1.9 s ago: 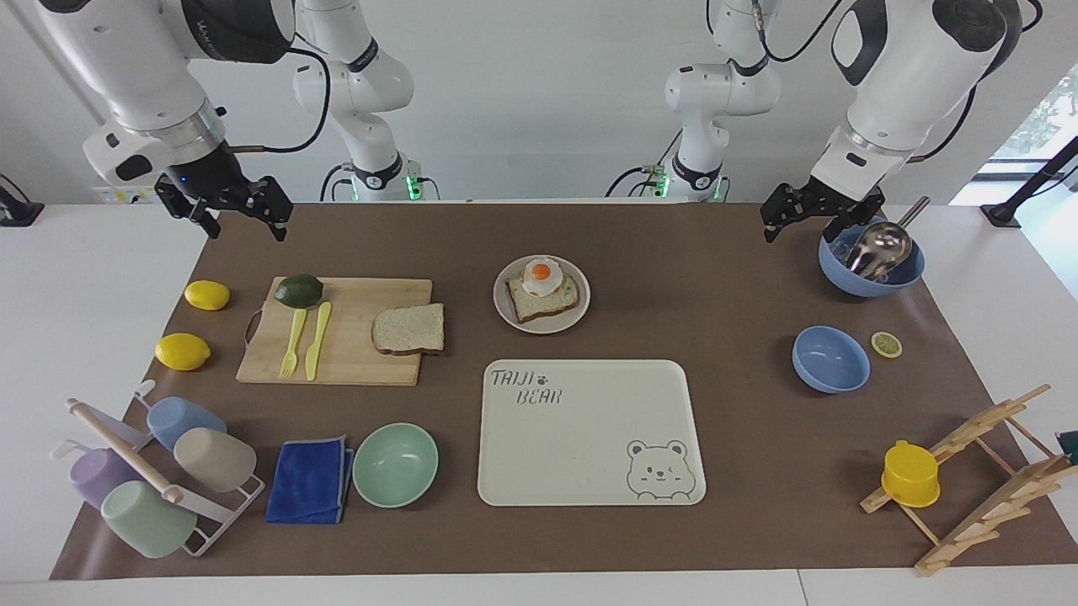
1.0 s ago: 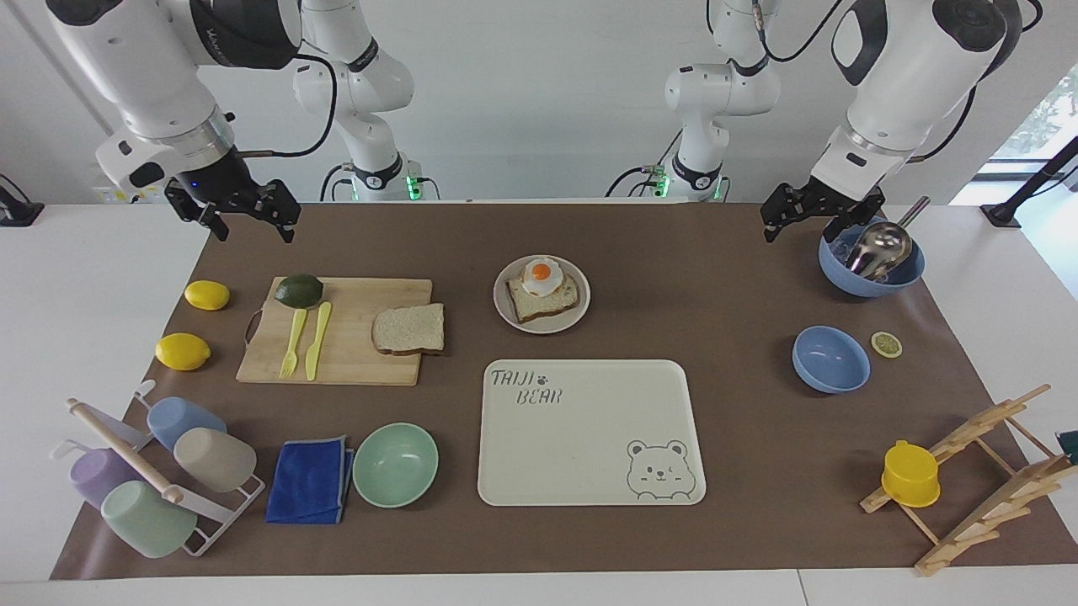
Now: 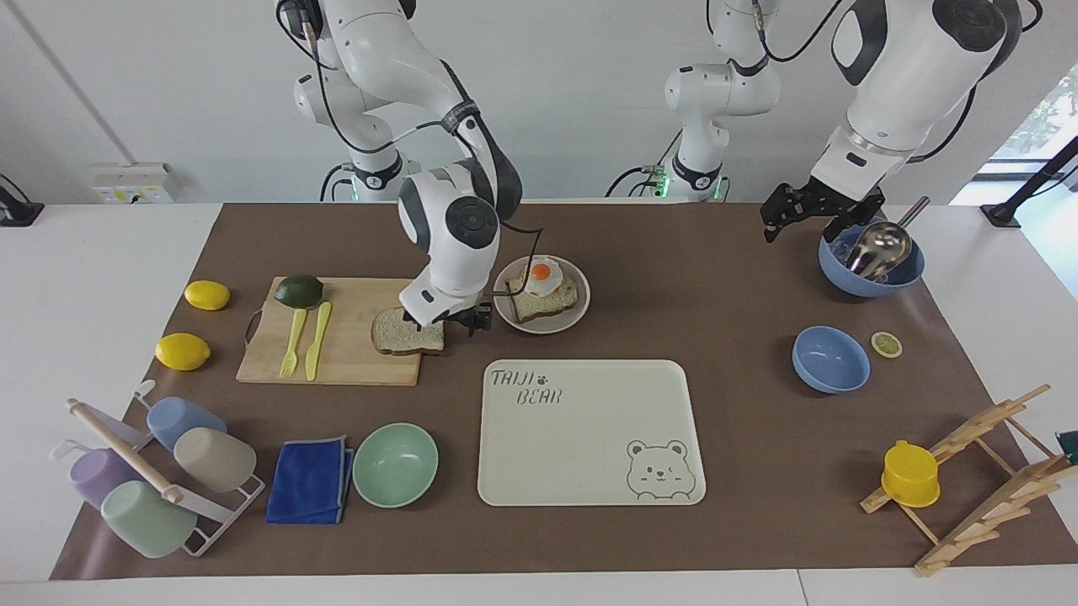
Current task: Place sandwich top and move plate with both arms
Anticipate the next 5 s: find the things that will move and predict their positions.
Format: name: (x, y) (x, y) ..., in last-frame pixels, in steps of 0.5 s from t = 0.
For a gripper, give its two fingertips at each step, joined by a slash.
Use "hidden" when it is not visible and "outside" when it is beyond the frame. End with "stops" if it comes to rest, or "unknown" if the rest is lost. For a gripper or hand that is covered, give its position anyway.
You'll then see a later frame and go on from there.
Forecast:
bread slice: (408, 328) (408, 328) (408, 328) (408, 328) (408, 328) (408, 328) (407, 329) (405, 330) (424, 320) (489, 293) (537, 283)
robot's right gripper: (418, 326)/(466, 331) (423, 329)/(461, 333) (428, 331)/(455, 334) (423, 330)/(450, 332) (421, 323)/(448, 325) (420, 318)/(447, 320) (418, 316)/(446, 319) (422, 316)/(436, 318) (444, 302)/(449, 302) (513, 257)/(517, 257) (547, 261)/(551, 261)

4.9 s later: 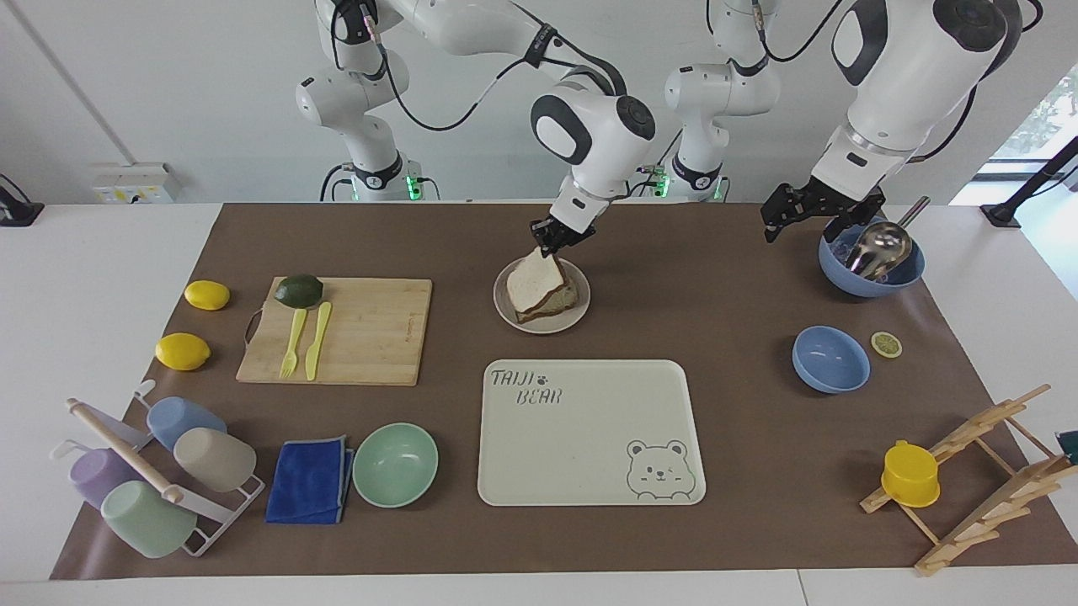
robot's left gripper: (773, 237)/(828, 237) (786, 238)/(840, 236) (788, 239)/(842, 236) (767, 238)/(820, 237) (659, 242)/(706, 246) (589, 270)/(631, 271) (574, 279)/(613, 281) (578, 283)/(601, 283) (572, 283)/(591, 284) (578, 286)/(580, 286) (580, 288)/(582, 288)
robot's right gripper: (546, 258)/(550, 258) (551, 264)/(556, 264) (535, 247)/(574, 246) (399, 262)/(455, 267) (263, 231)/(322, 240) (238, 234)/(297, 242) (232, 231)/(291, 239) (214, 231)/(271, 236) stops

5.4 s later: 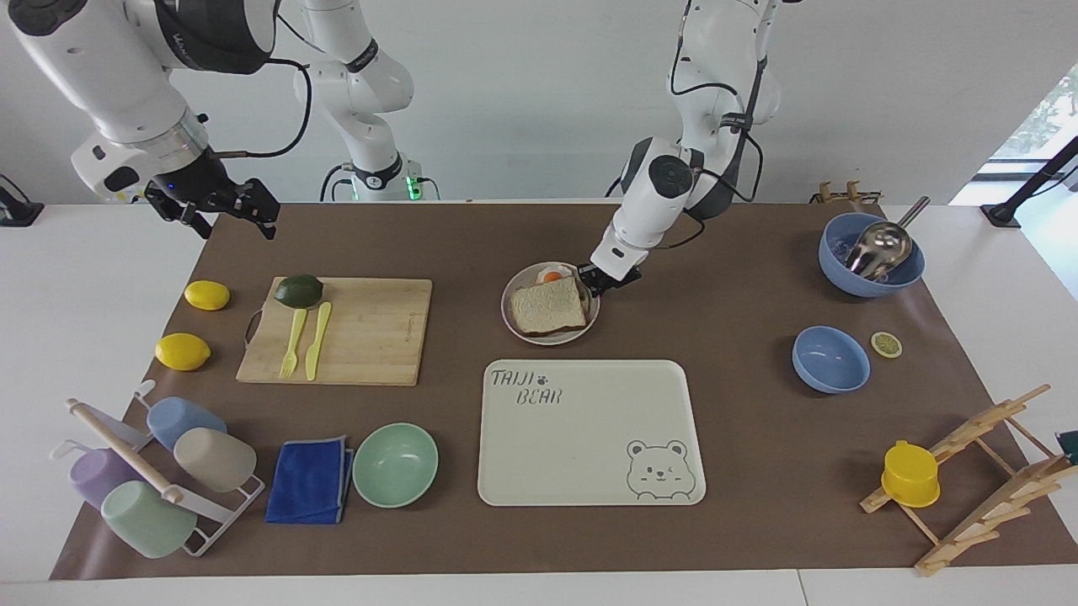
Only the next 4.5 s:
bread slice: (547, 306) (557, 311) (584, 350) (599, 413) (598, 436) stops
round beige plate: (549, 303) (557, 307) (582, 344) (597, 407) (596, 431) stops
bread slice: (551, 306) (559, 311) (585, 349) (599, 411) (598, 434) stops
fried egg: (552, 283) (561, 285) (583, 318) (596, 377) (595, 400) stops
robot's left gripper: (594, 294)/(595, 294) (606, 294)/(608, 294) (643, 325)/(645, 325) (649, 403)/(650, 403) (646, 412)/(648, 412) (641, 410)/(654, 408) (671, 395)/(716, 391) (738, 326)/(791, 320) (763, 240)/(818, 233) (742, 232)/(796, 227)

